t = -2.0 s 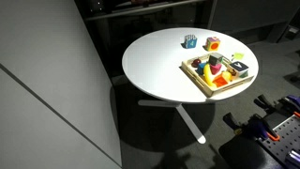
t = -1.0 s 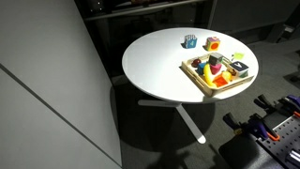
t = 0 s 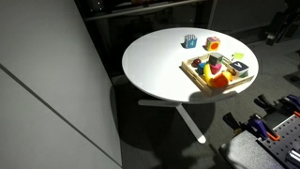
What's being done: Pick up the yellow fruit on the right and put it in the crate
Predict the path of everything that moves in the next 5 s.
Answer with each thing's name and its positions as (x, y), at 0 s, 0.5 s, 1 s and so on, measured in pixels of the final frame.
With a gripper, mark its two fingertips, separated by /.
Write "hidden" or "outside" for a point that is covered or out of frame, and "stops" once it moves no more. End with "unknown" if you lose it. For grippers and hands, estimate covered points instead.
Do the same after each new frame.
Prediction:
black robot gripper: (269, 45)/(286, 41) (261, 44)/(279, 41) (258, 43)/(277, 41) (256, 42)/(277, 41) (256, 43)/(276, 42) (252, 46)/(272, 43) (249, 48)/(268, 47) (246, 52)/(264, 52) (246, 55)/(264, 56) (245, 57)/(263, 59) (243, 57)/(261, 60)

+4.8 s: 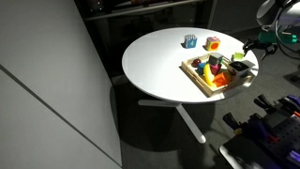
black robot gripper: (244, 56)/(262, 60) (242, 57)/(260, 61) (240, 58)/(258, 62) (238, 60)/(256, 64) (238, 61)/(255, 66) (237, 62)/(255, 67) (236, 64)/(253, 69) (235, 64)/(251, 70) (236, 66)/(249, 71) (238, 64)/(251, 68) (239, 59)/(252, 63)

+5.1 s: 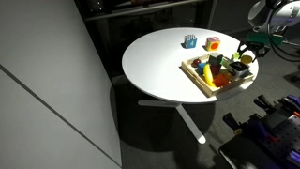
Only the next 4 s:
yellow lemon: (247, 60) (241, 59) (235, 60) (229, 65) (215, 74) stops
black robot gripper: (240, 58)/(253, 62) (234, 58)/(247, 61) (228, 59)/(241, 60) (225, 63)/(239, 62) (227, 65)/(242, 64) (234, 62)/(249, 61) (239, 61)/(254, 57) (244, 55)/(258, 49) (248, 49)/(263, 44)

